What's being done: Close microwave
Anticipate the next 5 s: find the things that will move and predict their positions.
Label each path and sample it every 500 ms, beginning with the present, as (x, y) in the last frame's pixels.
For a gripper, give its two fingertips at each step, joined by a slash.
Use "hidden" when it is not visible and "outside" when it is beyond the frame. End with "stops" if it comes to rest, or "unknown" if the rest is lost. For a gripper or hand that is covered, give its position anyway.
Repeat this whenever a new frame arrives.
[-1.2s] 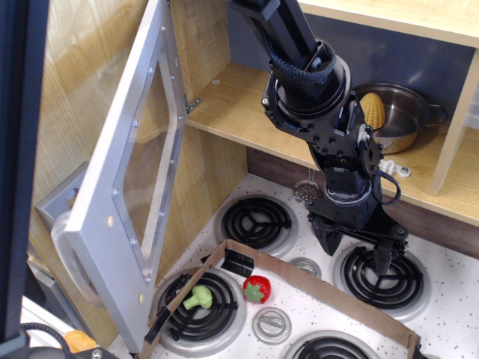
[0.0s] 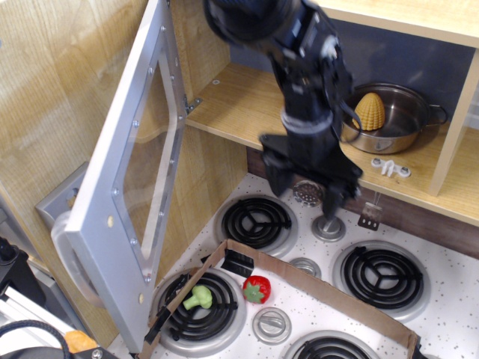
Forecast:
gray microwave door: (135, 165) (135, 165) (135, 165) (135, 165) (135, 165) (135, 165) (156, 168) (204, 170) (269, 155) (297, 129) (314, 101)
black robot gripper: (278, 194)/(329, 216) (234, 102)/(283, 131) (189, 57)/(231, 92) (151, 46)/(189, 82) (114, 35)/(148, 72) (76, 25)/(106, 63) (85, 59)/(116, 94) (116, 76)/(153, 105) (168, 79)/(210, 104) (218, 77)/(263, 98) (242, 60)/(287, 81)

